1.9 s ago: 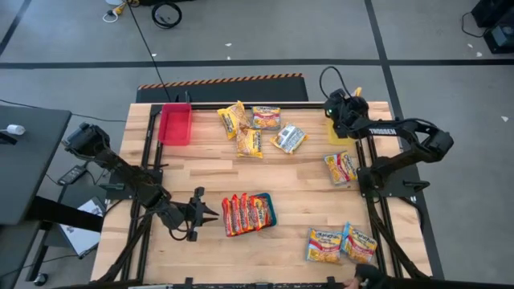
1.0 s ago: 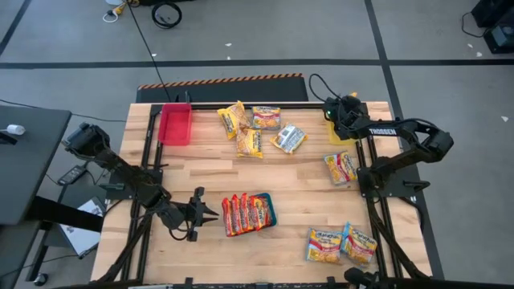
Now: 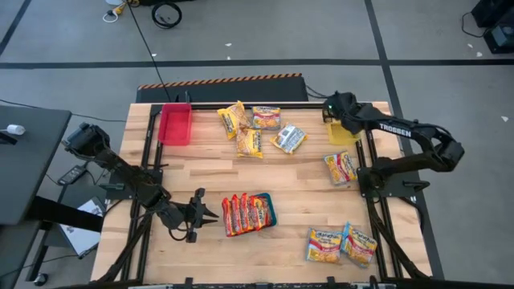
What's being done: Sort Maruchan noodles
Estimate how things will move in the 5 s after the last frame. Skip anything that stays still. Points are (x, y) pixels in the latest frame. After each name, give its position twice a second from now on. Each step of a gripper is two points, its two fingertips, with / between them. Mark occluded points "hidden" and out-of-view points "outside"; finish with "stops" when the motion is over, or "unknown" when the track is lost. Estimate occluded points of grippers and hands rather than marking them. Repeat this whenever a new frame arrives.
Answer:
yellow noodle packet with white label: (289, 138) (289, 138) (289, 138) (289, 138) (289, 138) (289, 138) (293, 137) (313, 132) (332, 126) (344, 122) (343, 119)
robot's left gripper: (219, 218)/(218, 221) (219, 218)/(219, 222) (219, 218)/(219, 222) (219, 218)/(218, 222) (220, 218)/(220, 221) (214, 220)/(214, 223) (214, 220)/(214, 223) (214, 220)/(214, 223) (215, 219)/(214, 222) (216, 217)/(215, 221) (206, 200)/(206, 203)
robot's right gripper: (341, 108)/(348, 107) (346, 133)/(350, 132) (334, 115)/(337, 114) (331, 107)/(334, 107) (311, 119)/(312, 119) (295, 149)/(295, 147) (299, 149)/(298, 141) (294, 137)/(294, 136) (310, 124)/(310, 124) (352, 117)/(352, 117) (358, 115)/(358, 115)

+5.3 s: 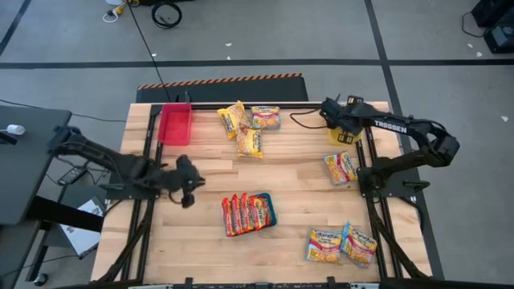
yellow plastic bin: (344, 124) (330, 124) (326, 124) stops
yellow noodle packet with white label: (343, 119) (331, 116) (326, 116) stops
yellow noodle packet: (250, 142) (250, 142) (250, 142) (250, 142) (250, 142) (250, 142) (252, 141) (254, 140) (254, 146) (259, 153) (263, 150)
robot's left gripper: (206, 180)/(206, 183) (212, 157)/(213, 160) (219, 153)/(220, 156) (222, 150)/(223, 153) (235, 149)/(238, 154) (234, 143)/(242, 147) (242, 144)/(243, 145) (247, 139)/(247, 139) (241, 144)/(241, 144) (243, 149)/(243, 149) (249, 150)/(250, 151)
robot's right gripper: (351, 118)/(351, 118) (330, 115)/(330, 115) (323, 109)/(323, 109) (321, 112)/(324, 104) (304, 135)/(311, 126) (293, 152)/(299, 143) (283, 162)/(289, 155) (268, 168)/(276, 160) (261, 165)/(265, 155) (265, 163)/(265, 150) (266, 153)/(267, 148)

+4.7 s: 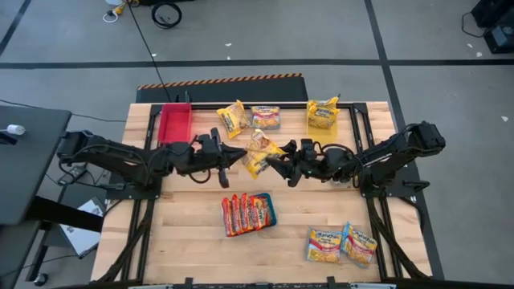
yellow noodle packet: (262, 154) (264, 147) (283, 134) (316, 122) (329, 120) (324, 120) stops
robot's left gripper: (248, 150)/(248, 150) (248, 151)/(249, 155) (211, 152)/(215, 165) (207, 162)/(211, 174) (207, 162)/(211, 175) (207, 162)/(211, 175) (206, 157)/(210, 170) (206, 159)/(210, 171) (214, 152)/(219, 163) (218, 128)/(228, 131) (224, 128)/(233, 127)
robot's right gripper: (266, 160)/(266, 149) (266, 154)/(267, 148) (280, 134)/(284, 127) (316, 122)/(317, 115) (322, 126)/(322, 120) (315, 125)/(314, 118) (317, 120)/(316, 111) (314, 119)/(315, 109) (312, 137)/(316, 129) (289, 165)/(293, 156) (290, 186)/(292, 176)

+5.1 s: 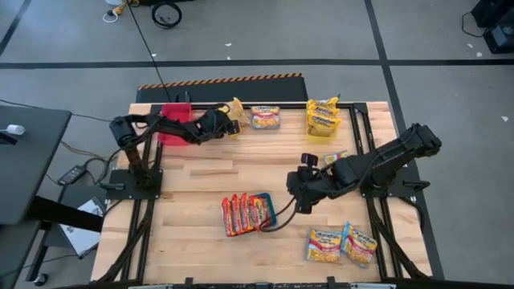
yellow noodle packet: (234, 117) (226, 122) (233, 148) (228, 166) (239, 161) (238, 157) (237, 153) (275, 138) (319, 127) (325, 129) (326, 129)
robot's left gripper: (223, 130)/(233, 128) (227, 128)/(227, 128) (226, 152)/(226, 152) (226, 158)/(225, 158) (235, 151)/(235, 151) (241, 152)/(242, 152) (239, 152)/(240, 155) (213, 149)/(216, 160) (218, 166)/(218, 176) (218, 161)/(220, 171) (217, 162)/(218, 172)
robot's right gripper: (290, 188)/(291, 178) (286, 187)/(287, 176) (285, 168)/(287, 158) (260, 178)/(263, 162) (244, 171)/(250, 155) (240, 161)/(246, 150) (243, 158)/(245, 153) (282, 143)/(283, 139) (321, 125)/(321, 121) (327, 134)/(326, 131) (330, 134)/(329, 127)

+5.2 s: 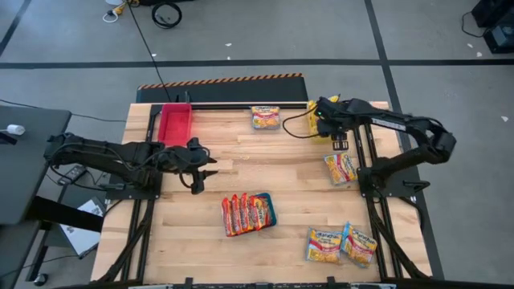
yellow plastic bin: (324, 124) (327, 123) (334, 124) (341, 125) stops
yellow noodle packet: (323, 107) (325, 105) (334, 107) (343, 109) stops
yellow noodle packet with white label: (324, 112) (326, 112) (335, 114) (344, 116) stops
yellow noodle packet: (324, 120) (327, 119) (336, 121) (344, 124) stops
yellow noodle packet: (326, 128) (328, 128) (335, 130) (341, 132) stops
blue-edged noodle packet: (341, 168) (341, 168) (341, 168) (341, 168) (341, 168) (338, 168) (319, 169) (287, 171) (284, 171) (274, 169) (264, 167)
robot's left gripper: (217, 162)/(218, 172) (221, 164)/(222, 174) (220, 165)/(221, 175) (219, 172)/(220, 182) (219, 187)/(218, 198) (215, 196)/(213, 207) (218, 197)/(217, 208) (219, 197)/(217, 208) (216, 203)/(213, 213) (211, 198)/(208, 208) (216, 172)/(216, 186)
robot's right gripper: (335, 134)/(334, 126) (301, 126)/(303, 115) (305, 126)/(306, 117) (314, 129)/(317, 119) (337, 169)/(341, 160) (345, 174)/(348, 166) (304, 176)/(307, 168) (297, 178)/(303, 173) (290, 182)/(299, 178) (287, 184)/(297, 181) (278, 178)/(280, 176)

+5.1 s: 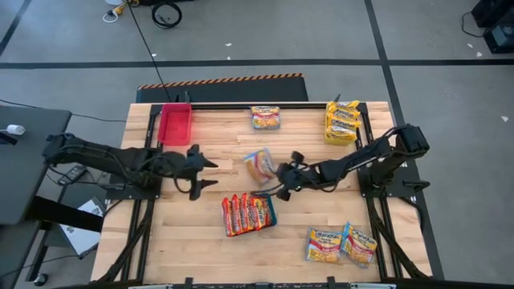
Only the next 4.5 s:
blue-edged noodle packet: (261, 166) (256, 166) (252, 165) (247, 165) (237, 164) (200, 141) (184, 126) (180, 123) (210, 130) (210, 121)
red plastic bin: (175, 124) (175, 124) (175, 124) (175, 124) (175, 124) (175, 124) (175, 124) (178, 125) (210, 135) (214, 128)
robot's left gripper: (218, 167)/(219, 182) (228, 159)/(230, 173) (241, 156)/(241, 171) (252, 161)/(251, 173) (243, 164)/(242, 170) (200, 139)/(199, 145) (176, 110)/(178, 115) (185, 115)/(187, 120) (211, 128)/(211, 133) (210, 118)/(211, 123)
robot's right gripper: (275, 174)/(275, 173) (262, 154)/(262, 154) (258, 161)/(258, 161) (253, 163)/(253, 163) (251, 168)/(251, 164) (257, 182)/(259, 172) (262, 191)/(264, 181) (266, 191)/(267, 181) stops

